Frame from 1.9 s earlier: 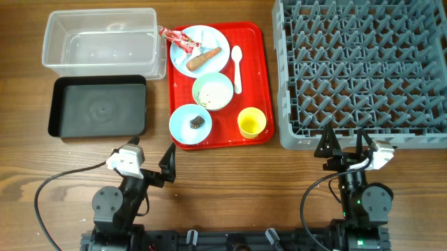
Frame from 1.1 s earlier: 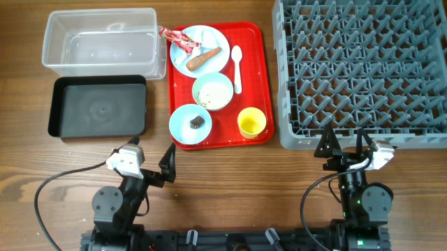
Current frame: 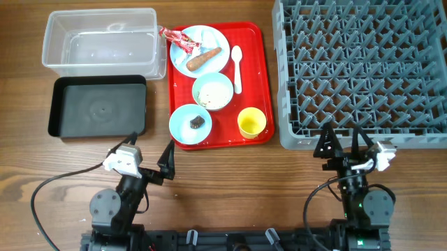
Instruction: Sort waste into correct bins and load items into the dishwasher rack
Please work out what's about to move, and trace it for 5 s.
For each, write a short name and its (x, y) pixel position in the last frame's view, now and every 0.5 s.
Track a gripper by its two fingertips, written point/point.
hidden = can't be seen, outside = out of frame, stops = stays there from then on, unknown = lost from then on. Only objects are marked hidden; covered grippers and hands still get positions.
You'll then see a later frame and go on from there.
red wrapper: (180, 40) (180, 40) (180, 40) hidden (180, 40) hidden hidden hidden (117, 51) stops
crumpled white napkin: (197, 46) (197, 46) (197, 46) hidden hidden hidden hidden (142, 43) stops
carrot: (203, 59) (203, 59) (203, 59) (203, 59) (203, 59) (203, 59) (203, 59) (203, 59) (203, 59) (203, 59) (155, 70)
robot's left gripper: (137, 132)/(172, 140) (128, 112)/(167, 120) (172, 24)/(209, 30) (189, 39)/(219, 37) (192, 45)/(210, 43) (199, 37)/(200, 37) (127, 12)/(127, 12) (117, 29)/(150, 25) (194, 33)/(219, 47) (206, 59)/(207, 60) (189, 41)/(191, 42)
robot's right gripper: (326, 123)/(355, 125) (322, 105)/(360, 101) (315, 79)/(350, 78) (311, 90)/(345, 89) (308, 93)/(341, 94) stops

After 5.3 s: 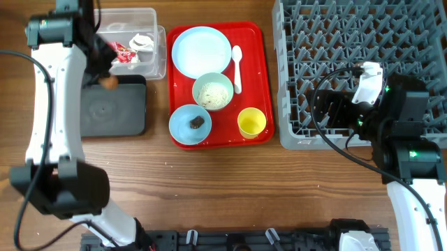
carrot: (108, 82) (113, 105) (117, 115) stops
light blue bowl: (190, 124) (190, 124) (190, 124) (190, 124) (186, 119) (152, 105) (119, 91) (175, 112) (191, 119) stops
brown food scrap: (197, 122) (197, 122) (197, 122) (197, 122) hidden hidden hidden hidden (128, 99) stops
pale green bowl: (212, 91) (212, 91) (212, 91) (212, 91) (217, 88) (217, 88) (217, 88) (217, 88) (217, 88) (219, 89) (222, 93)
white rice: (212, 95) (212, 95) (212, 95) hidden (218, 91) (218, 91) (218, 91) (218, 91) (218, 91) hidden (222, 97)
robot's left gripper: (99, 76)/(101, 73) (108, 126)/(123, 101) (175, 99)/(202, 100) (211, 127)/(221, 131) (206, 124)/(207, 124) (134, 92)/(134, 92) (112, 77)/(112, 77) (193, 107)/(193, 107) (201, 108)/(222, 112) (217, 88)/(232, 100) (221, 88)/(232, 98)

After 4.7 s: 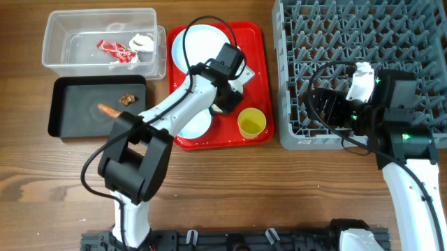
pale green bowl: (221, 93) (222, 93) hidden hidden hidden (92, 105) (75, 93) (68, 94) (151, 63) (195, 82) (212, 90)
white rice: hidden (222, 97) hidden hidden hidden (83, 123) (85, 120) stops
robot's left gripper: (223, 92)/(235, 103) (221, 91)/(233, 102) (225, 105)/(235, 114) (233, 105)/(233, 105) (173, 67)/(173, 67) (100, 94)/(100, 94) (69, 85)/(69, 85) (59, 85)/(59, 85) (159, 57)/(159, 57) (231, 96)/(231, 96) (220, 84)/(242, 93)
robot's right gripper: (304, 96)/(335, 100) (304, 96)/(335, 100) (303, 95)/(334, 100) (303, 95)/(334, 100) (303, 95)/(334, 99) (303, 93)/(334, 97) (303, 93)/(334, 97) (303, 93)/(334, 97) (304, 90)/(335, 94) stops

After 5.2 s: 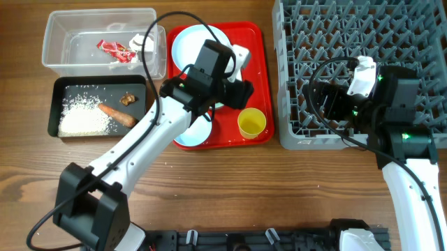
yellow cup: (251, 123) (255, 123) (242, 80) (242, 78) (244, 78) (260, 76) (276, 75) (303, 83) (334, 109) (328, 123) (328, 123)
robot's left gripper: (233, 82)/(253, 92) (246, 118)/(246, 118) (229, 79)/(229, 79) (232, 80)/(232, 80) (232, 80)/(232, 80) (232, 80)/(233, 79) (232, 81)/(233, 78) (209, 87)/(216, 84) (182, 93)/(191, 90) (180, 94)/(192, 91) (95, 85)/(123, 65)
robot's right gripper: (304, 88)/(335, 92) (304, 88)/(335, 92) (277, 87)/(294, 77) (253, 94)/(256, 77) (243, 89)/(247, 76) (239, 90)/(242, 78) (267, 76)/(272, 69) (310, 74)/(329, 80) (330, 107)/(354, 114) (324, 97)/(356, 106) (241, 68)/(261, 70)

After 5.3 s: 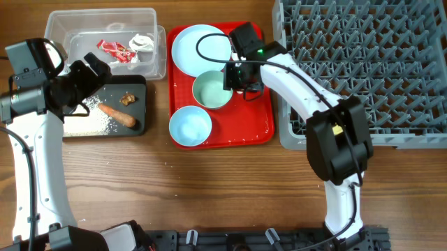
pale green bowl: (212, 90) hidden hidden hidden hidden (301, 22) stops
robot's right gripper: (226, 84)/(240, 86) (233, 90)/(233, 91) outside outside (321, 6)/(329, 3) (290, 11)/outside (211, 71)/(242, 62) (209, 121)/(222, 121) (225, 122)/(225, 122) (379, 28)/(380, 28) (343, 35)/(343, 35)

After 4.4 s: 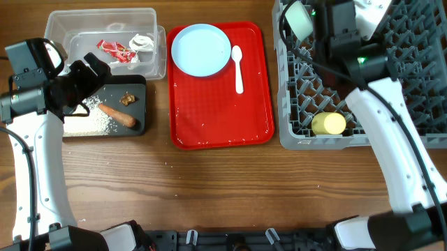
light blue bowl: hidden hidden hidden (326, 49) (313, 63) (302, 73) stops
light blue plate: (201, 50) (201, 50) (201, 50) (201, 50) (201, 50) (201, 50) (201, 50) (201, 50) (202, 54) (204, 60) (205, 66)
robot's right gripper: (368, 33)/(368, 34) (349, 31)/(349, 31) (339, 36)/(339, 36) (335, 42)/(335, 42) (296, 58)/(315, 38) (246, 32)/(283, 17) (201, 73)/(233, 72) (203, 47)/(234, 51) (209, 53)/(226, 59) (219, 68)/(226, 71) (232, 72)/(232, 72)

